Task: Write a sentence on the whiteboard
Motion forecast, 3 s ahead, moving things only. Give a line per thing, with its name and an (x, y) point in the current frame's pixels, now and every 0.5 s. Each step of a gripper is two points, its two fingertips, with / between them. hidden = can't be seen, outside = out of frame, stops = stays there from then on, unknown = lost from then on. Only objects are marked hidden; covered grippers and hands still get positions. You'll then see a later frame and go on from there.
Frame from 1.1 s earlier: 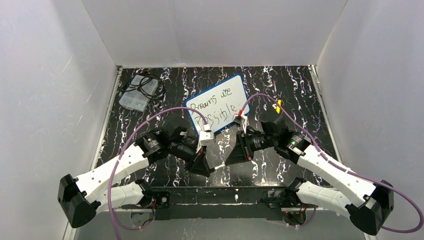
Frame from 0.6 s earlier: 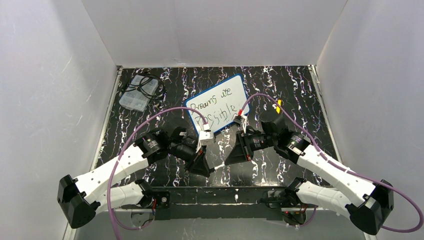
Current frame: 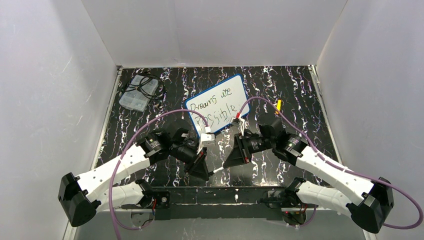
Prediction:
white marker with black cap: (221, 169) (220, 170) (219, 169) (239, 154) (265, 137) (275, 135) (275, 135)
robot's left gripper: (210, 176)/(210, 178) (209, 177)/(209, 179) (208, 177)/(208, 178) (201, 138)/(209, 152) (159, 121)/(178, 124) (134, 121)/(155, 116) (123, 121)/(146, 115)
robot's right gripper: (222, 166)/(223, 165) (221, 166)/(221, 166) (219, 165)/(219, 165) (236, 145)/(237, 145) (264, 135)/(269, 137) (274, 121)/(289, 126) (283, 106)/(303, 107)

